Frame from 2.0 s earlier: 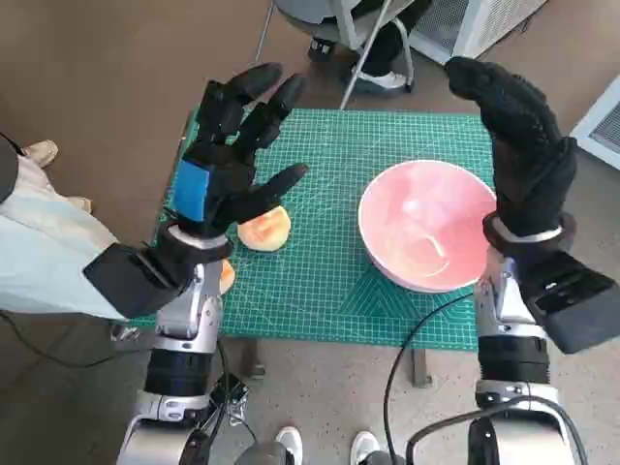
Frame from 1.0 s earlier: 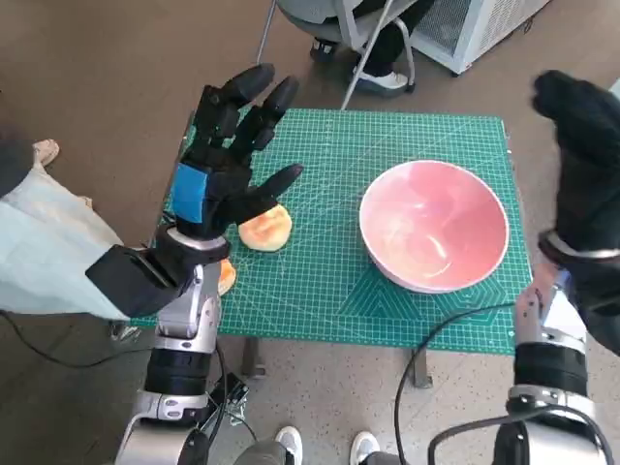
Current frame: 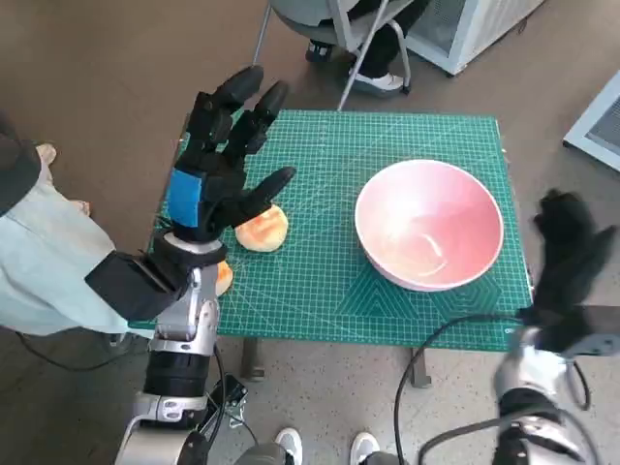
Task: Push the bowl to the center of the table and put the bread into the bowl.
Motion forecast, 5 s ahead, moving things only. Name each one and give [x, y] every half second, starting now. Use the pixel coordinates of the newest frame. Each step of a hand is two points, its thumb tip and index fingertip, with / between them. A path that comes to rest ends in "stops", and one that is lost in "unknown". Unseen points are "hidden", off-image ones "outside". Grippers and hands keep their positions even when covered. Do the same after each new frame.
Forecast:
pink bowl: [432, 226] [432, 226] [404, 217] [377, 207] [371, 205] stops
long striped bread: [203, 262] [203, 262] [203, 262] [203, 262] [203, 262] [203, 262] [203, 262] [203, 262] [203, 262] [203, 262] [201, 227]
left robot hand: [293, 171]/[285, 84] [282, 173]/[274, 89] [266, 183]/[257, 100] [247, 192]/[233, 109] [230, 206]/[217, 126] [207, 228]/[210, 154] [179, 256]/[209, 190] [172, 269]/[217, 217] [179, 273]/[230, 239] [184, 274]/[235, 252] [179, 243]/[232, 216]
right robot hand: [614, 229]/[571, 195] [567, 215]/[530, 193] [544, 183]/[505, 167] [528, 158]/[486, 142] [522, 148]/[480, 133] [515, 139]/[453, 114] [506, 131]/[412, 86] [503, 134]/[395, 81] [504, 144]/[394, 89] [508, 148]/[397, 92] [513, 148]/[402, 92]

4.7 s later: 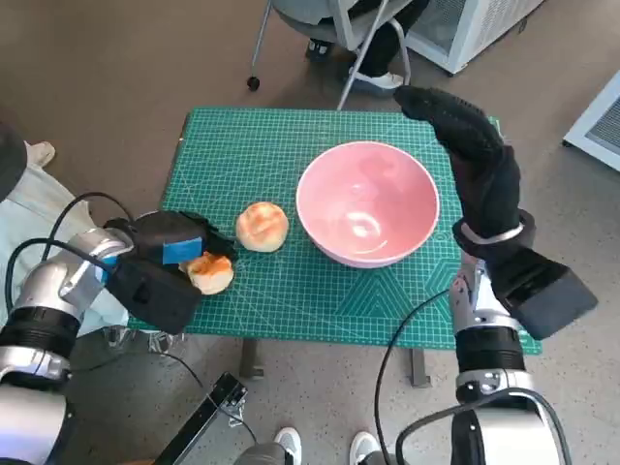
long striped bread: [203, 262] [199, 203] [233, 161] [325, 142] [348, 181] [376, 206] [375, 209] [363, 230] stops
round bread bun: [264, 226] [264, 226] [264, 226] [264, 226] [264, 226] [264, 226] [264, 226] [264, 226] [264, 226] [264, 226] [256, 208]
left robot hand: [186, 274]/[235, 255] [174, 223]/[230, 191] [206, 186]/[266, 145] [305, 171]/[363, 128] [325, 199]/[382, 171] [318, 201]/[385, 150] [281, 192]/[339, 119] [249, 206]/[300, 139] [239, 217]/[287, 161] [252, 239]/[300, 194] [243, 223]/[290, 185]
right robot hand: [510, 148]/[398, 92] [515, 148]/[404, 92] [520, 149]/[410, 93] [526, 151]/[416, 95] [539, 160]/[429, 98] [547, 163]/[437, 99] stops

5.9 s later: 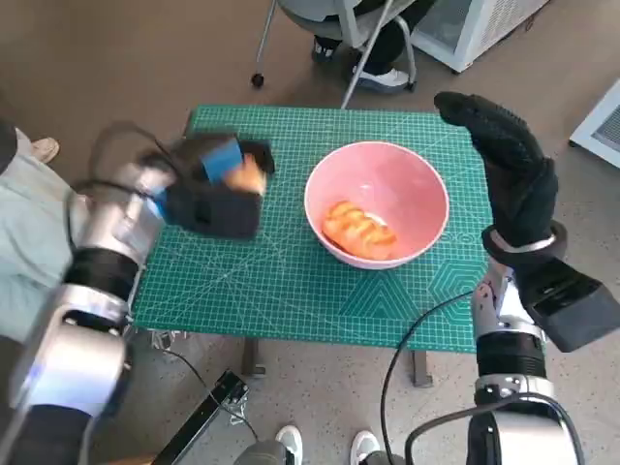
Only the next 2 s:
round bread bun: [240, 176] [300, 141] [344, 153] [377, 197] [381, 195]
left robot hand: [227, 195]/[271, 169] [290, 164]/[331, 135] [328, 170]/[374, 127] [349, 199]/[405, 137] [359, 168]/[380, 90]
right robot hand: [551, 161]/[438, 97] [551, 161]/[438, 97] [554, 161]/[440, 96] [560, 162]/[445, 95] [570, 161]/[452, 92]

